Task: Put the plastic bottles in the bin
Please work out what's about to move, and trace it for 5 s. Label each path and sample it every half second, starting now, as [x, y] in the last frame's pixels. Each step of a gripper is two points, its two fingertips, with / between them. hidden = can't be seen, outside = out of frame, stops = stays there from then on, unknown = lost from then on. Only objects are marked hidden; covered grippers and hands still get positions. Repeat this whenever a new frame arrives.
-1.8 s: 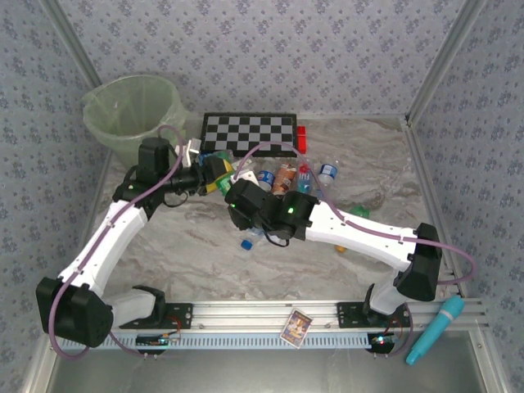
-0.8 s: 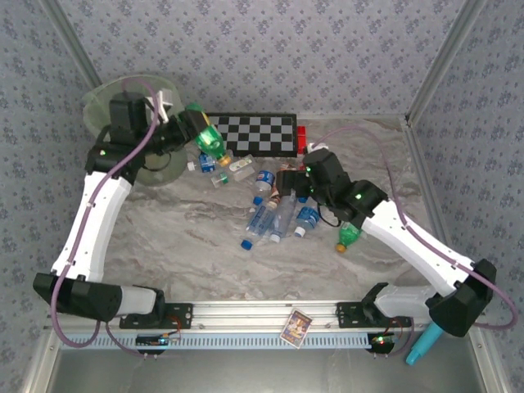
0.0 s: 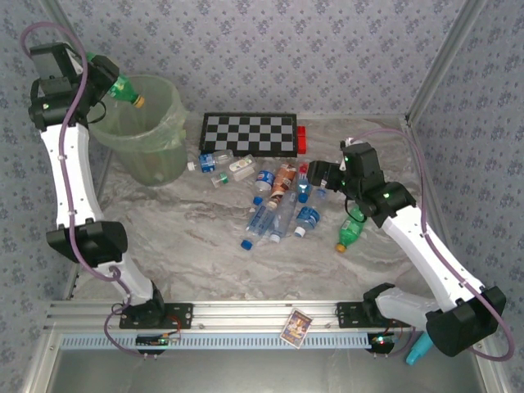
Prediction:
green bottle with yellow cap: [115, 82] [140, 100] hidden hidden hidden hidden hidden hidden hidden hidden hidden
green bottle with yellow cap: [351, 228] [351, 228] [351, 228] [351, 228] [351, 228] [351, 228] [351, 228] [353, 223] [355, 218] [337, 191] [294, 162]
robot's left gripper: [97, 84]/[109, 69] [128, 96]/[143, 88] [136, 116]/[161, 108] [128, 109]/[159, 98] [154, 116]/[182, 104] [185, 127]/[212, 117] [196, 139]/[223, 129] [193, 143]/[221, 134] [191, 145]/[219, 136] [193, 141]/[217, 127] [212, 138]/[228, 125]
robot's right gripper: [315, 168]/[345, 173] [317, 169]/[347, 174] [318, 169]/[348, 175] [321, 173]/[351, 180] [339, 202]/[365, 215] [338, 233]/[356, 243] [337, 244]/[349, 252] [336, 243]/[347, 250] [340, 241]/[347, 245] [331, 213]/[338, 215] [283, 184]/[291, 183]

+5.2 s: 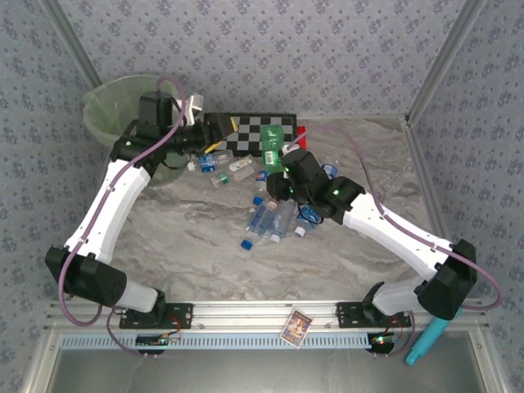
green bottle with yellow cap: [273, 154] [252, 156] [248, 159] [242, 151] [195, 122] [171, 118] [146, 115] [122, 111] hidden hidden hidden
robot's left gripper: [221, 140]/[235, 128] [239, 147]/[253, 136] [246, 150]/[257, 144] [238, 143]/[250, 137] [186, 114]/[197, 106] [121, 101]/[132, 89] [89, 97]/[106, 87] [104, 104]/[125, 97] [102, 107]/[134, 96] [132, 113]/[161, 101] [166, 147]/[193, 136]
robot's right gripper: [271, 181]/[279, 180] [254, 184]/[262, 182] [251, 185]/[259, 182] [244, 186]/[275, 177] [251, 179]/[283, 173] [259, 175]/[289, 170] [269, 170]/[298, 167] [269, 170]/[298, 167] [269, 170]/[298, 168] [277, 175]/[308, 175] [294, 209]/[314, 216]

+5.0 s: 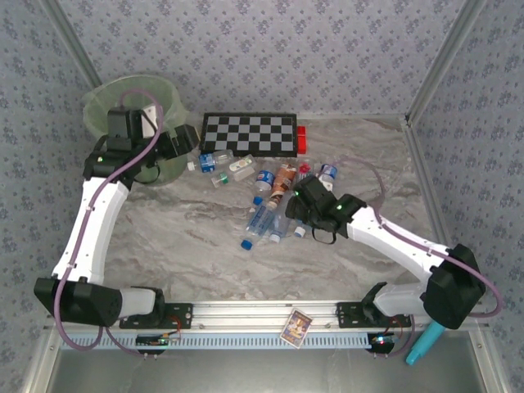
blue-label bottle with white cap: [309, 214] [309, 214] [309, 214] [309, 212] [310, 183] [292, 180] [273, 177] [254, 169] [234, 149] [213, 129] [155, 101]
robot's left gripper: [166, 146]/[193, 136] [174, 156]/[200, 147] [177, 161]/[203, 152] [177, 165]/[204, 157] [189, 169]/[213, 157] [231, 161]/[249, 149] [255, 162]/[272, 153] [259, 162]/[273, 155] [249, 148]/[262, 141] [199, 118]/[212, 108] [133, 93]/[147, 80]
robot's right gripper: [294, 209]/[314, 215] [296, 227]/[310, 235] [299, 228]/[309, 235] [301, 231]/[308, 235] [303, 211]/[311, 213] [287, 196]/[296, 195] [272, 197]/[281, 194] [264, 198]/[280, 193] [268, 197]/[299, 189] [282, 184]/[313, 180] [285, 175]/[314, 172]

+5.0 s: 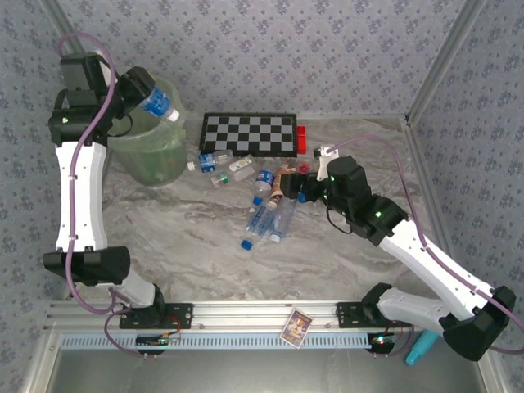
blue-label bottle with white cap: [155, 101] [124, 97] [108, 111] hidden hidden hidden hidden hidden hidden hidden hidden
robot's left gripper: [132, 93]/[146, 80] [93, 86]/[114, 76] [80, 99]/[101, 90] [72, 108]/[99, 94] [83, 105]/[112, 89] [120, 119]/[153, 105] [159, 177]/[188, 165] [200, 214]/[225, 210] [239, 212]/[261, 215] [251, 210]/[270, 217] [252, 215]/[269, 222]
robot's right gripper: [285, 175]/[314, 172] [283, 175]/[311, 172] [284, 172]/[313, 170] [287, 171]/[316, 169] [288, 173]/[316, 172] [279, 187]/[306, 186] [269, 199]/[298, 199] [272, 199]/[302, 200] [288, 198]/[319, 201] [306, 203]/[337, 208] [314, 202]/[345, 208]

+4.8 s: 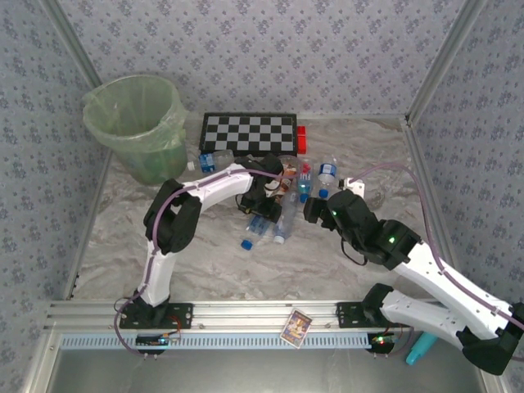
clear bottle with blue cap: [259, 225] [256, 224] [236, 194] [211, 160] [175, 133] [139, 107] [117, 90] [131, 103] [143, 123] [145, 130] hidden
robot's left gripper: [252, 213]/[271, 220] [254, 216]/[266, 221] [246, 194]/[260, 198] [192, 140]/[207, 136] [135, 105]/[146, 93] [93, 95]/[97, 78] [94, 94]/[97, 77] [103, 96]/[106, 72] [99, 97]/[107, 64] [120, 103]/[139, 74] [157, 132]/[185, 113]
robot's right gripper: [312, 202]/[343, 208] [314, 203]/[345, 209] [305, 198]/[336, 203] [294, 190]/[324, 192] [294, 188]/[324, 190] [290, 184]/[320, 184] [285, 179]/[314, 176] [285, 177]/[315, 173] [285, 177]/[314, 174] [285, 187]/[315, 186] [282, 214]/[311, 215]

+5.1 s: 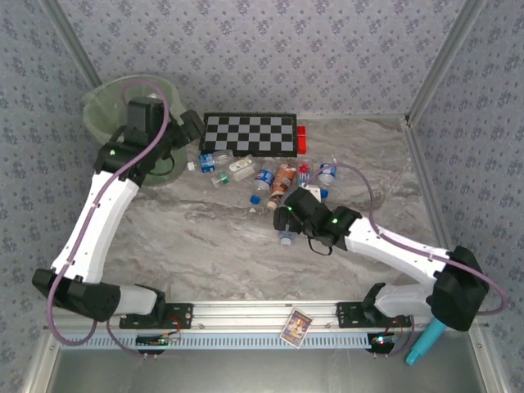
tall clear bottle with white cap: [288, 218] [288, 218] [287, 209] [285, 200] [277, 195] [265, 192] [253, 190] [250, 189] [247, 180] [197, 125] [148, 105]
robot's left gripper: [164, 139]/[193, 122] [173, 159]/[203, 147] [172, 162]/[202, 150] [175, 163]/[205, 151] [205, 158]/[225, 143] [229, 166]/[246, 153] [243, 176]/[257, 167] [246, 175]/[256, 169] [234, 156]/[243, 150] [176, 108]/[183, 99] [102, 79]/[111, 66]
robot's right gripper: [281, 217]/[310, 219] [282, 227]/[304, 231] [279, 231]/[300, 234] [281, 224]/[296, 226] [275, 213]/[290, 209] [261, 209]/[275, 202] [254, 211]/[268, 202] [253, 212]/[270, 201] [256, 208]/[286, 192] [266, 195]/[297, 182] [274, 188]/[306, 176]

